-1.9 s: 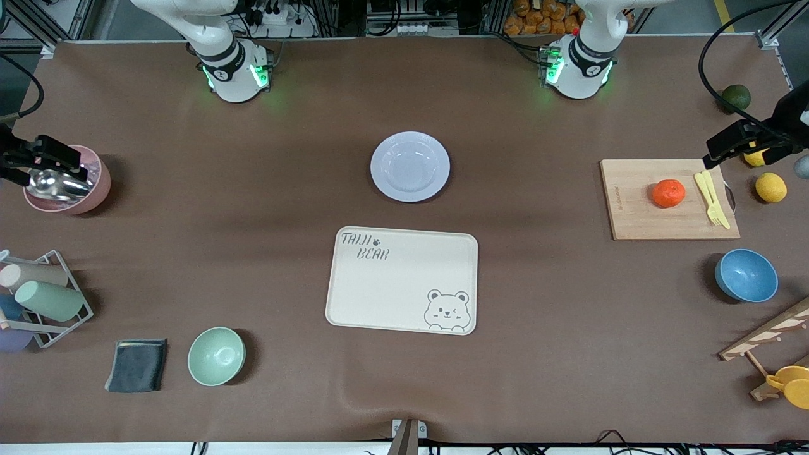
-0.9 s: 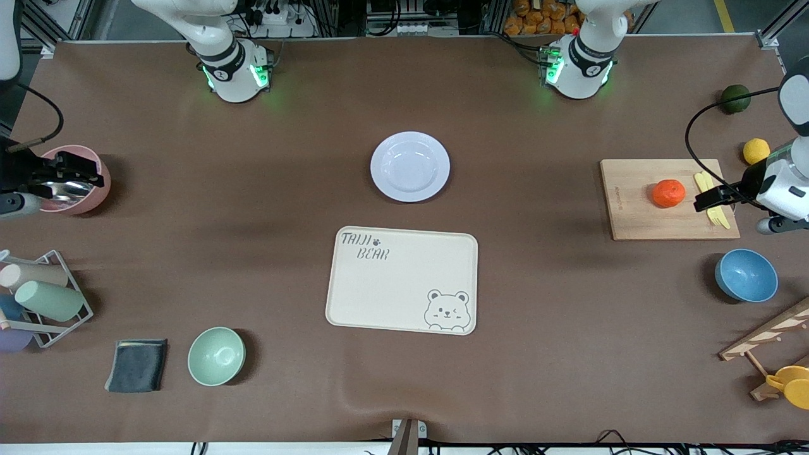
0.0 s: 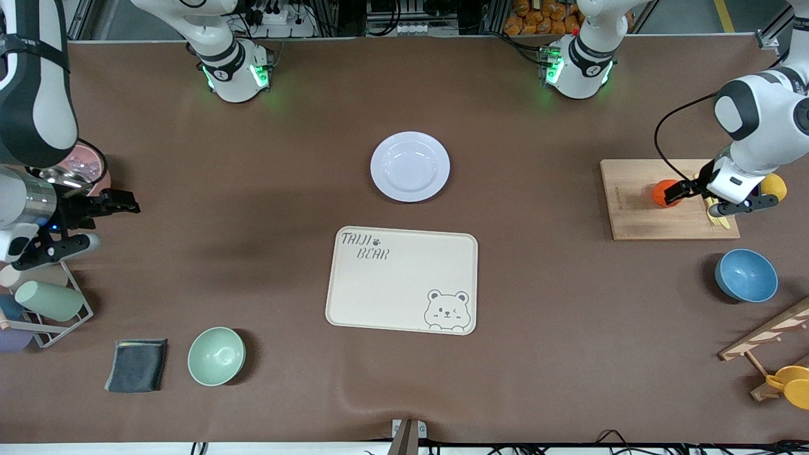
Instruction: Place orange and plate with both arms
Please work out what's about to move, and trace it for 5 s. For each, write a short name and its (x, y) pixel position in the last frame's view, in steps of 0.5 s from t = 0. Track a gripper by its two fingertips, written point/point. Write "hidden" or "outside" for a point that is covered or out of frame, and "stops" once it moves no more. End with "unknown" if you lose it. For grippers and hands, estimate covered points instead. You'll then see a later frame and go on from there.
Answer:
orange: (669, 193) (669, 193) (669, 193) (669, 194) (671, 196) (674, 198) (660, 214) (588, 212) (490, 184) hidden hidden
robot's left gripper: (669, 202)/(702, 196) (658, 197)/(690, 192) (664, 196)/(697, 191) (659, 196)/(691, 191) (655, 197)/(684, 193) (660, 201)/(683, 198) (653, 216)/(681, 215) (569, 218)/(597, 216) (476, 185)/(501, 179) (417, 164)/(440, 155) (399, 172)/(420, 162)
robot's right gripper: (96, 223)/(136, 209) (125, 225)/(158, 212) (159, 226)/(186, 216) (181, 223)/(204, 215) (204, 221)/(222, 216) (217, 221)/(233, 217) (235, 221)/(248, 217) (255, 220)/(268, 216) (275, 214)/(290, 211) (291, 208)/(307, 206) (308, 202)/(322, 199)

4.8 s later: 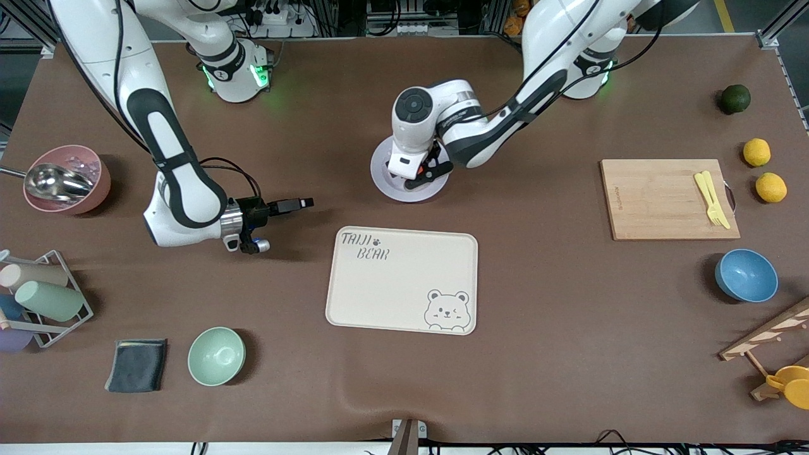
orange: hidden hidden hidden (408, 164) (408, 164) (408, 164) (408, 164) (408, 164) (411, 165) (420, 168) (428, 171)
robot's left gripper: (401, 173)/(422, 163) (398, 170)/(419, 160) (401, 185)/(428, 168) (443, 207)/(474, 187) (537, 247)/(571, 226) (577, 249)/(617, 232) (623, 241)/(668, 229) (659, 211)/(708, 202) (694, 187)/(745, 177) (708, 177)/(761, 171) (701, 177)/(754, 171)
robot's right gripper: (300, 204)/(314, 201) (316, 200)/(331, 197) (319, 200)/(333, 197) (338, 195)/(350, 189) (358, 189)/(369, 183) (362, 185)/(371, 180) (371, 178)/(380, 174) (378, 176)/(385, 172) (384, 173)/(386, 172) (386, 173)/(387, 172) (396, 168)/(397, 168)

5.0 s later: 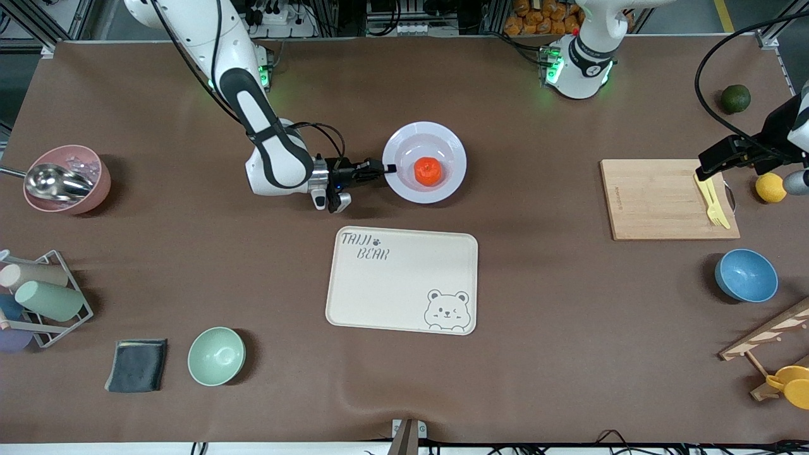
orange: (429, 171) (416, 205) (400, 245) (400, 269) (402, 276) stops
white plate: (425, 162) (415, 193) (402, 232) (402, 256) (405, 265) stops
robot's left gripper: (701, 177)/(754, 171) (693, 176)/(747, 171) (694, 176)/(748, 171) (692, 176)/(746, 172) (692, 177)/(746, 172) (690, 179)/(743, 174) (686, 183)/(738, 178) (666, 183)/(719, 178) (667, 182)/(720, 178) (672, 182)/(724, 177) (680, 179)/(734, 174)
robot's right gripper: (396, 168)/(397, 168) (388, 191)/(388, 191) (367, 233)/(368, 232) (372, 250)/(372, 250) (376, 257)/(377, 257) (377, 257)/(381, 257) (371, 257)/(381, 258) (367, 256)/(380, 259) (360, 251)/(377, 258) (322, 249)/(345, 253) (243, 237)/(271, 239)

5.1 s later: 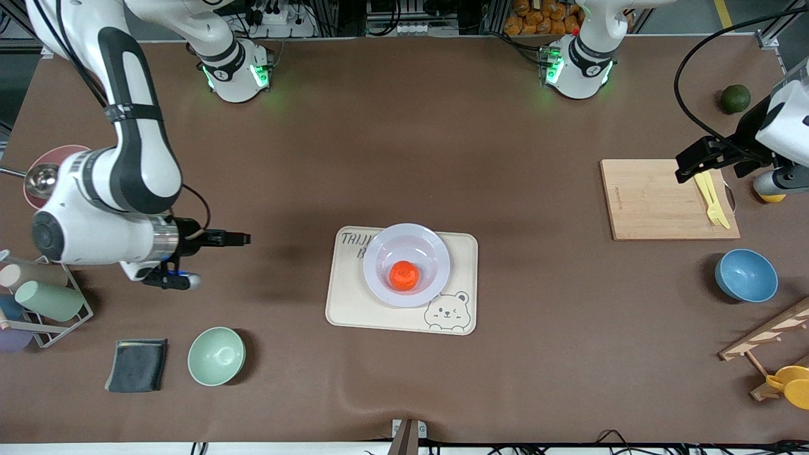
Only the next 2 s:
robot's left gripper: (680, 179)/(734, 173) (683, 175)/(737, 169) (697, 167)/(752, 159) stops
robot's right gripper: (218, 236)/(249, 239) (132, 243)/(168, 239) (78, 227)/(121, 220) (49, 185)/(97, 176) (53, 174)/(102, 165)

